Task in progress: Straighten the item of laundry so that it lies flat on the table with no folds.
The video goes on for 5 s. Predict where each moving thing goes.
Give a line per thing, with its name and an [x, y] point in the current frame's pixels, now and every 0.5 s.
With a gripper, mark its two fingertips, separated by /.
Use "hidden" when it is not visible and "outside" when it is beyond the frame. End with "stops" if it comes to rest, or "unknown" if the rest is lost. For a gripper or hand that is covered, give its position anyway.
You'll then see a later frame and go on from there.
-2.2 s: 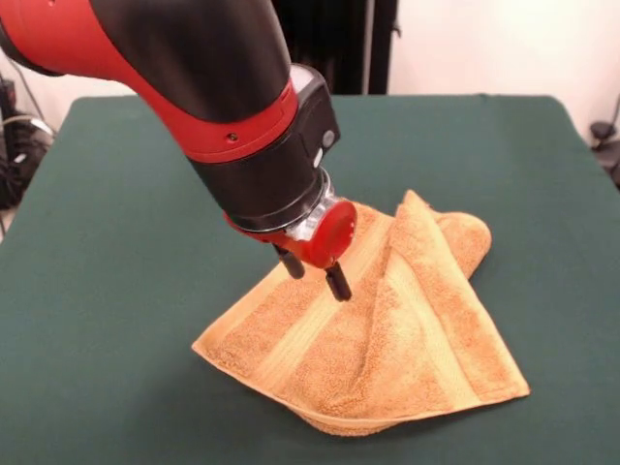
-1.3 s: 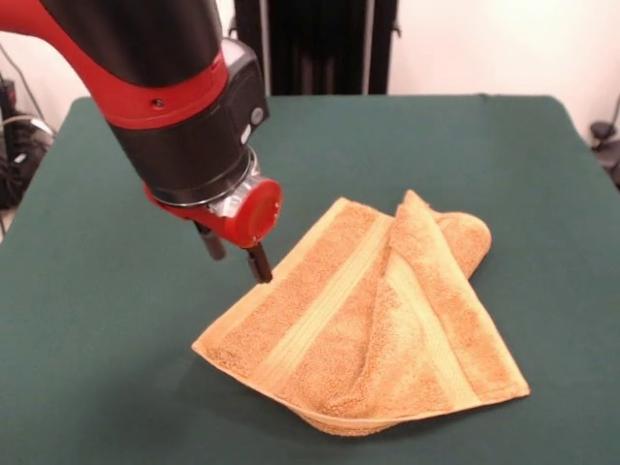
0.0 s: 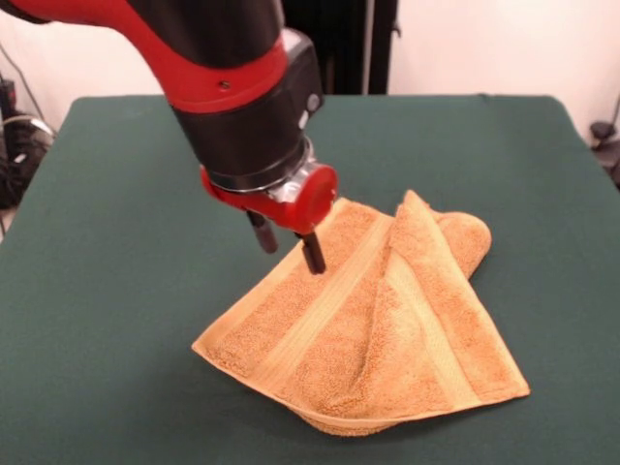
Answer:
gripper: [320, 270]/[286, 254] [352, 263]/[316, 248] [379, 248]/[344, 234] [417, 246]/[380, 232] [481, 237]/[438, 224] [492, 225]/[447, 212] [390, 239]/[349, 222] [332, 264]/[294, 245] [363, 272]/[327, 255] [425, 246]/[389, 231] [447, 222]/[409, 205]

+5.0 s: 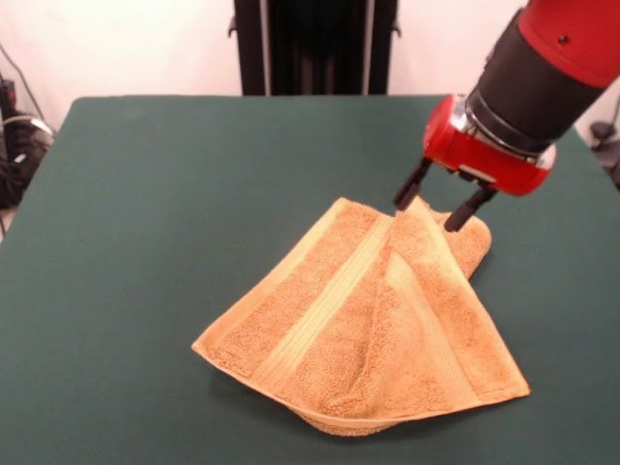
gripper: [445, 225]/[407, 208] [448, 215]/[409, 197] [440, 215]/[401, 198] [406, 219]/[371, 203] [414, 222]/[380, 204] [438, 192]/[404, 174] [461, 160]/[427, 143] [464, 163]/[429, 146] [459, 187]/[425, 170] [446, 208]/[414, 193] [431, 228]/[401, 214]

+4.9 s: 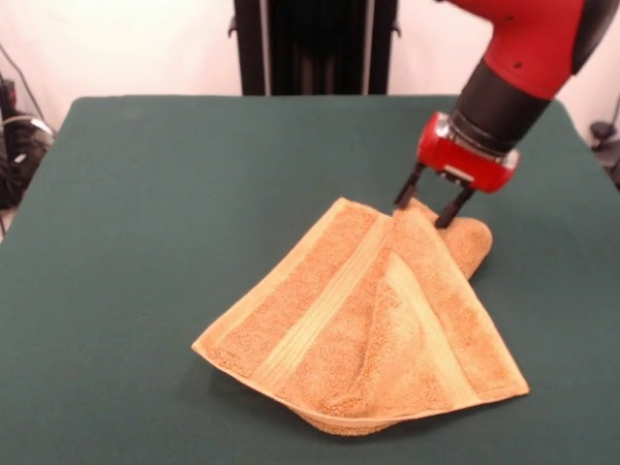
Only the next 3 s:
orange towel: [368, 324] [367, 325] [367, 325] [363, 329] [351, 344] [342, 354] [331, 368]
gripper: [433, 224]/[403, 209] [431, 228]/[401, 213] [430, 228]/[401, 213] [428, 229]/[400, 214] [413, 239]/[385, 223] [403, 246]/[375, 230] [394, 250]/[366, 233]

